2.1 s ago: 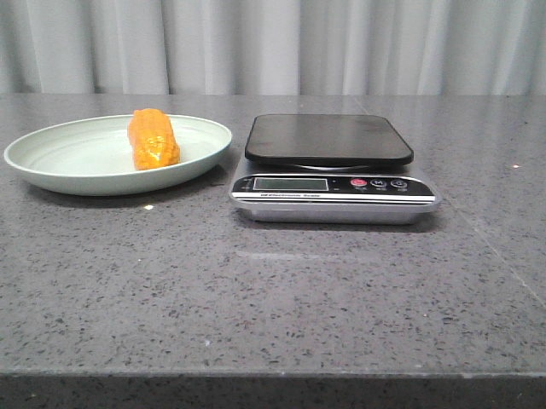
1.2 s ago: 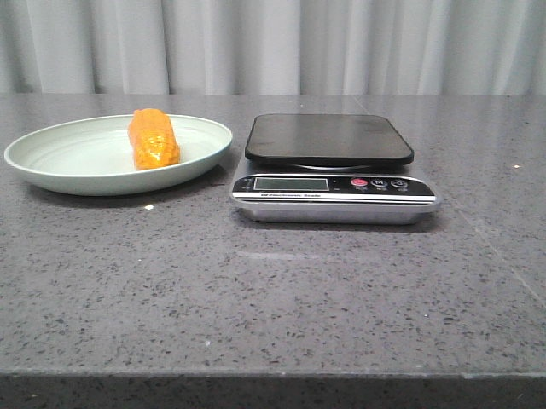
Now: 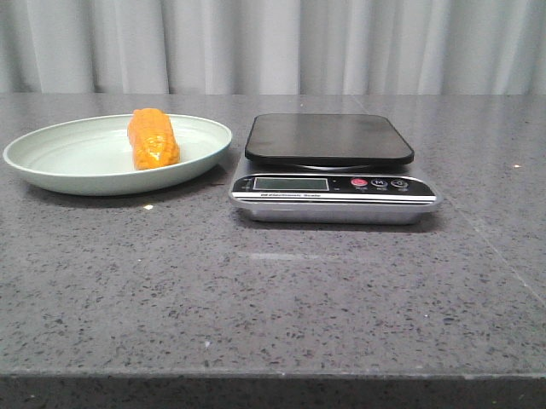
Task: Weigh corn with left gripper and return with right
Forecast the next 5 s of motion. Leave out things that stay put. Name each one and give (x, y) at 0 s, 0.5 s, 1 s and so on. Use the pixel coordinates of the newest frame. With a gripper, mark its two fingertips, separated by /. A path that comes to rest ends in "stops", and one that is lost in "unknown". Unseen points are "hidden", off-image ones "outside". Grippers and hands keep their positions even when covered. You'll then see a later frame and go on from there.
orange corn cob: (154, 140) (154, 140) (154, 140) (154, 140) (144, 141) (232, 93) (319, 96) (318, 112) stops
left gripper: outside outside (0, 43)/(85, 30) (98, 128)/(184, 117) (121, 154)/(178, 155) (212, 106)/(267, 107) (294, 115)/(355, 113) (283, 96)/(352, 96) (279, 33)/(352, 29) outside outside

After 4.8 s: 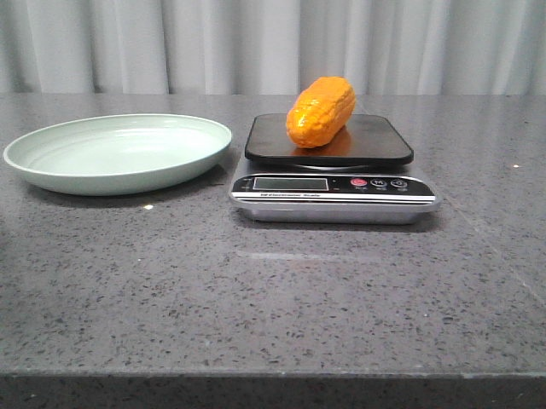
orange corn cob: (321, 112) (321, 112) (321, 112) (321, 112) (321, 112) (321, 112) (321, 112) (321, 112) (311, 111) (304, 107) (192, 89)
right gripper: outside outside outside outside outside outside outside (304, 49)/(373, 63) (282, 106)/(349, 117) (273, 118)/(334, 124) (159, 97)/(223, 107)

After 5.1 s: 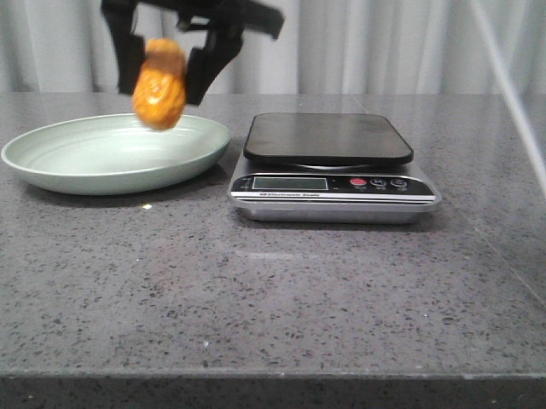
orange corn cob: (160, 84) (140, 116) (125, 142) stops
right gripper: (127, 92)/(193, 103) (109, 76)/(186, 94) (95, 63)/(181, 86) outside outside outside outside outside outside outside outside

